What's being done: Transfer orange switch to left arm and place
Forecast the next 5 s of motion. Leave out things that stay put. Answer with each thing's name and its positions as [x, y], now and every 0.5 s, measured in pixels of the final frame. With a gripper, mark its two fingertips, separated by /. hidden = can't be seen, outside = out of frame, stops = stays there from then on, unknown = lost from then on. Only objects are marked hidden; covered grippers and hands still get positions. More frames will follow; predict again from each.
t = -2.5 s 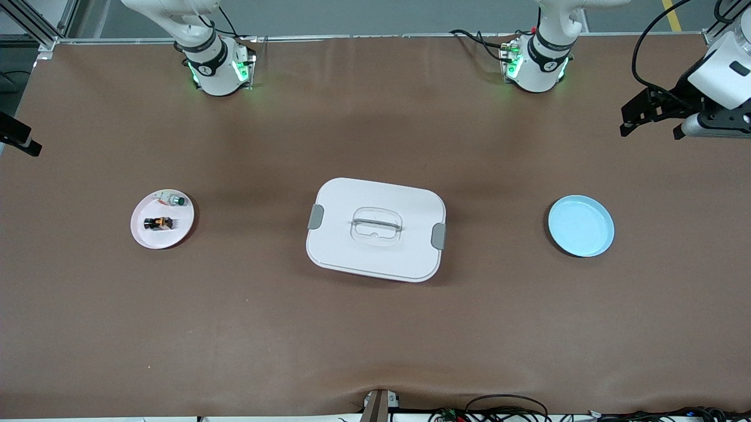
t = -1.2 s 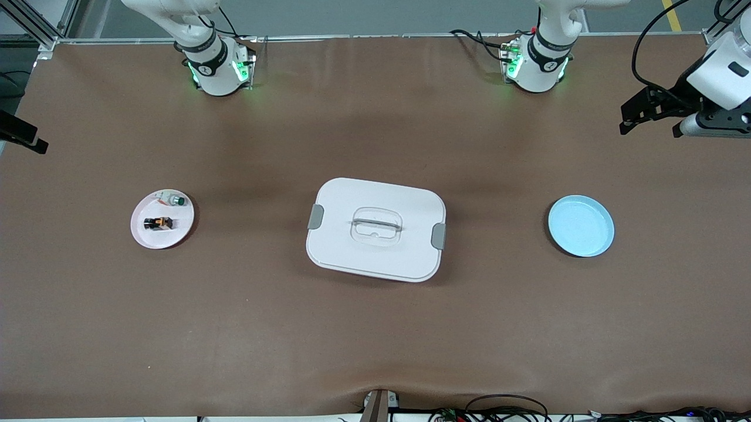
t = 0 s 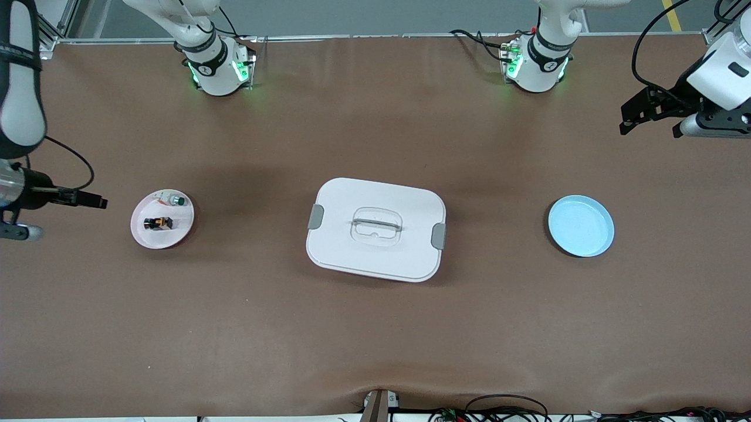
robot's right gripper: [68, 199]/[104, 204] [91, 211]/[126, 214] [108, 215]/[142, 216] [120, 216]/[153, 216] [131, 225]/[163, 224] [138, 226]/[169, 225] [140, 225]/[171, 224] stops

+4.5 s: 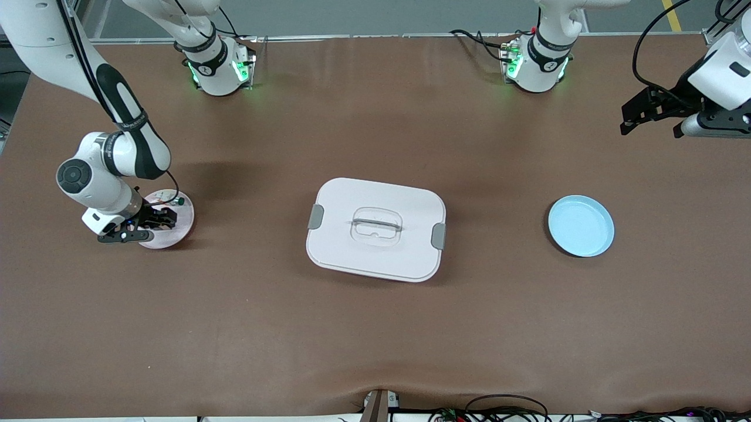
orange and black switch: [158, 223] [158, 222] [159, 219] [175, 220] [191, 221] [244, 216] [286, 204] [302, 206] [326, 214] [380, 220] [412, 217]
robot's left gripper: [624, 131]/[672, 134] [624, 131]/[672, 134] [624, 131]/[672, 134] [623, 132]/[672, 135] [623, 132]/[672, 135] [625, 132]/[674, 135] [621, 131]/[670, 134] [612, 125]/[658, 130] [591, 117]/[631, 126] [545, 113]/[577, 128] [492, 115]/[519, 133]
robot's right gripper: [143, 225]/[170, 224] [146, 225]/[168, 223] [141, 222]/[163, 222] [141, 218]/[161, 223] [171, 210]/[191, 222] [235, 202]/[252, 221] [280, 186]/[294, 210] [297, 185]/[310, 210] [321, 192]/[329, 221] [384, 202]/[387, 233] [422, 198]/[418, 230]

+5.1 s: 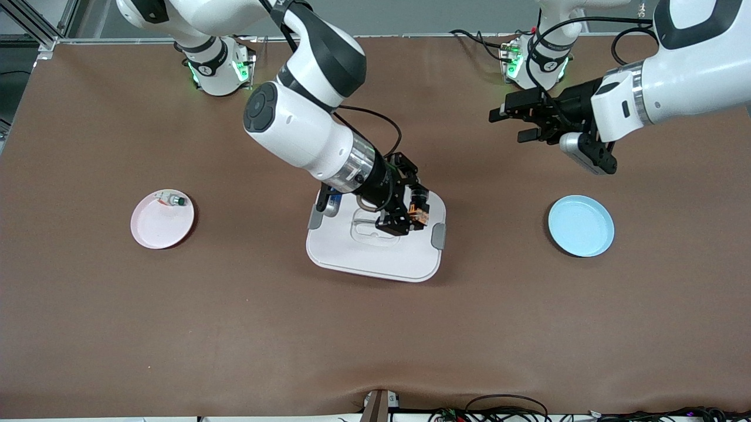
orange and black switch: [417, 216] [429, 208] [441, 201] [452, 195] [457, 194] [458, 195] [458, 195] [458, 196] [460, 197] [464, 197] [481, 192]
robot's left gripper: [491, 117]/[517, 136] [488, 151]/[514, 170] [469, 177]/[495, 197] [461, 184]/[489, 205] [457, 188]/[484, 209] [444, 187]/[471, 208] [444, 191]/[462, 206] [444, 194]/[456, 203] [445, 195]/[456, 204] [448, 196]/[460, 205] [470, 191]/[483, 200]
robot's right gripper: [425, 196]/[421, 227] [444, 192]/[436, 224] [452, 184]/[444, 216] [461, 174]/[456, 206] [464, 175]/[460, 207] [465, 175]/[461, 206] [464, 176]/[460, 207] [464, 178]/[460, 209] [465, 171]/[459, 212] [456, 171]/[454, 210] [427, 158]/[435, 197]

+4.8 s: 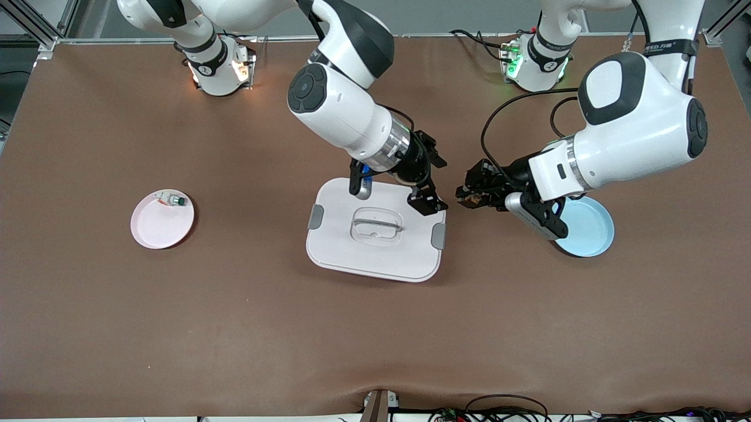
orange and black switch: [466, 197] [505, 186] [544, 174] [582, 162] [612, 147] [612, 159] [600, 175] [593, 186] [590, 199] [586, 208] [582, 211]
robot's left gripper: [459, 193]/[472, 202] [483, 188]/[498, 196] [528, 191]/[545, 193] [579, 176]/[595, 171] [614, 165]/[627, 154] [617, 178]/[623, 164] [607, 191]/[611, 177] [603, 199]/[605, 186] [601, 209]/[602, 196] [592, 218]/[592, 205] [581, 226]/[581, 213]
robot's right gripper: [442, 167]/[444, 207] [386, 137]/[407, 171] [295, 137]/[331, 160] [220, 159]/[263, 166] [148, 183]/[193, 179] [89, 183]/[133, 181] [78, 185]/[122, 184] [52, 183]/[97, 186] [51, 186]/[96, 189] [40, 191]/[86, 195] [32, 187]/[79, 191]

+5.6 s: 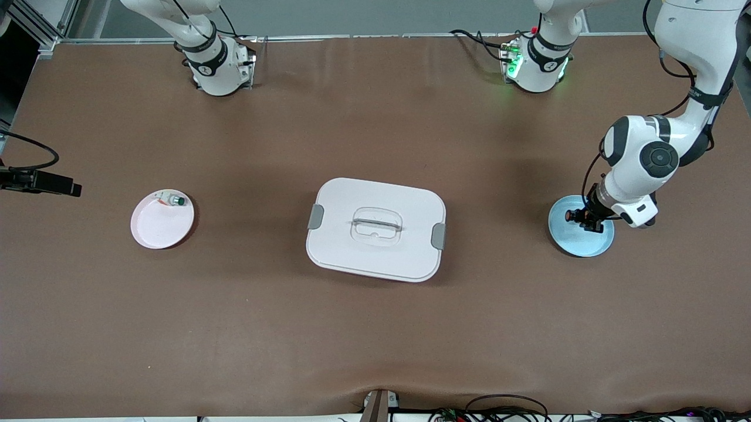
robot's left gripper: [584, 225]/[584, 213] [583, 227]/[583, 214] [583, 227]/[583, 215] [582, 227]/[582, 215] [582, 230]/[583, 213] [586, 238]/[587, 210] [595, 243]/[595, 214] [593, 244]/[597, 217] [588, 240]/[605, 217] [581, 236]/[608, 221] [577, 230]/[610, 225]
robot's right gripper: [31, 187]/[78, 190] [28, 184]/[76, 188] [29, 188]/[76, 192] [25, 181]/[73, 185] [13, 182]/[63, 186] [14, 179]/[63, 183] [11, 174]/[60, 178] [12, 169]/[62, 173] [11, 168]/[62, 169] outside/[50, 166] [4, 160]/[55, 163]

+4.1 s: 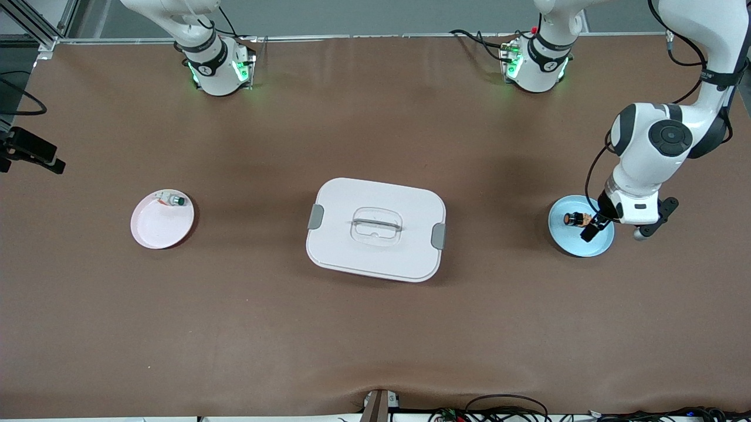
robot's left gripper: [586, 239]/[606, 218] [580, 234]/[608, 222] [576, 230]/[610, 226] [576, 230]/[611, 228] [593, 226]/[630, 222] [608, 200]/[648, 195] [615, 173]/[660, 170] [615, 176]/[659, 173] [615, 186]/[659, 184] [611, 185]/[656, 184] [605, 184]/[650, 184]

